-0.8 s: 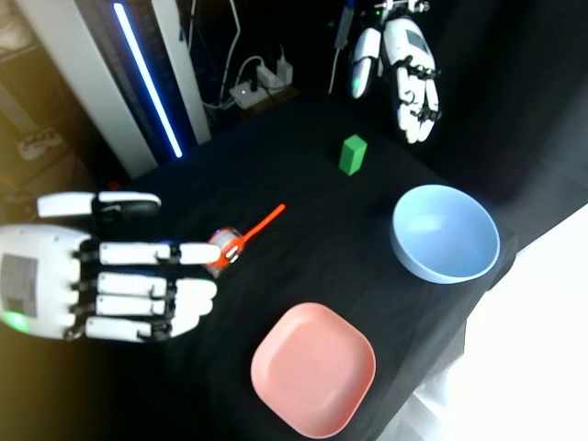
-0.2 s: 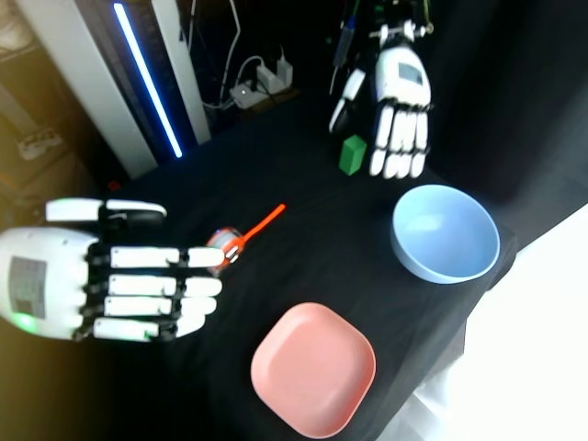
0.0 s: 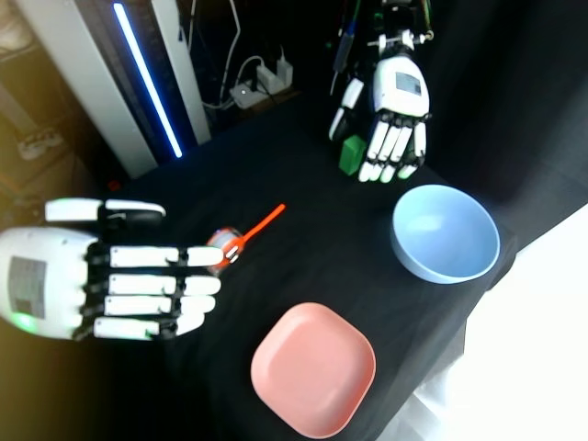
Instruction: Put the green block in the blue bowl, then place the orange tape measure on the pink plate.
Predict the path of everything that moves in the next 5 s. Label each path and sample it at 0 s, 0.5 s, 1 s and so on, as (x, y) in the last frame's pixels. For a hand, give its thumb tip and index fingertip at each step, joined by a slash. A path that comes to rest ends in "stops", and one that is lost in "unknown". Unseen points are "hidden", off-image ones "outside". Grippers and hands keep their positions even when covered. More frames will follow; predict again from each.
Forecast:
green block: (353, 154) (356, 156) (393, 148) (424, 169) (439, 226) (440, 250) (434, 246) (428, 242) stops
orange tape measure: (225, 250) (225, 250) (225, 250) (225, 250) (225, 250) (225, 250) (225, 250) (225, 250) (220, 244) (215, 239) (277, 283)
left robot hand: (164, 213)/(221, 255) (165, 212)/(224, 254) (168, 214)/(227, 253) (171, 216)/(230, 255) (174, 218)/(232, 259) (178, 219)/(237, 255) (190, 221)/(247, 244) (202, 223)/(258, 233) (204, 219)/(253, 230) (205, 216)/(248, 228) (269, 259)/(313, 283)
right robot hand: (333, 139)/(363, 179) (344, 144)/(356, 167) (376, 136)/(398, 154) (405, 158)/(433, 177) (411, 200)/(452, 235) (390, 187)/(446, 232) (367, 150)/(419, 183) (344, 113)/(391, 134) stops

